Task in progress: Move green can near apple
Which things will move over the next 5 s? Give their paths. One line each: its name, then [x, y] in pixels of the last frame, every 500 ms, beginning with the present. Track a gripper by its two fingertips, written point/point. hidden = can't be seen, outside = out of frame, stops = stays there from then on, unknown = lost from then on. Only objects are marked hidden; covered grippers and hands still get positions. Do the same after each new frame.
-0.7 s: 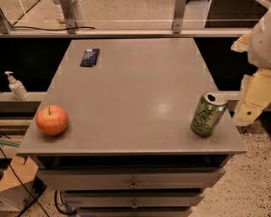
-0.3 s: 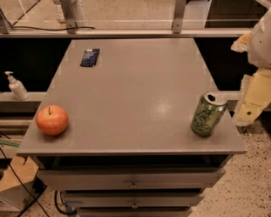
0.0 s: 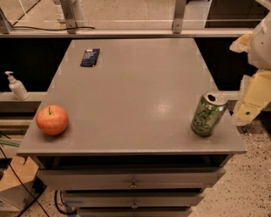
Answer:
green soda can: [209, 114] [209, 114] [209, 114] [209, 114] [206, 110] [202, 106] [195, 105] [182, 101] [150, 100] [119, 102] [96, 108]
robot gripper: [230, 48]/[235, 123] [224, 58]/[227, 125] [216, 70]/[217, 127] [208, 86]/[208, 125] [202, 90]/[202, 117] [198, 86]/[197, 112] [192, 84]/[192, 111] [179, 81]/[179, 108] [146, 78]/[149, 107] [114, 81]/[118, 111] [89, 86]/[95, 117]

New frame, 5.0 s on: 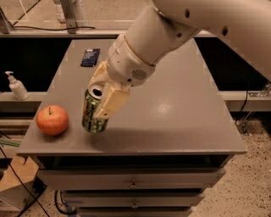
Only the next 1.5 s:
green soda can: [96, 108] [86, 114] [82, 117] [80, 118]
robot gripper: [89, 86]/[95, 117] [79, 92]/[84, 121] [76, 85]/[88, 132] [77, 76]/[96, 141]

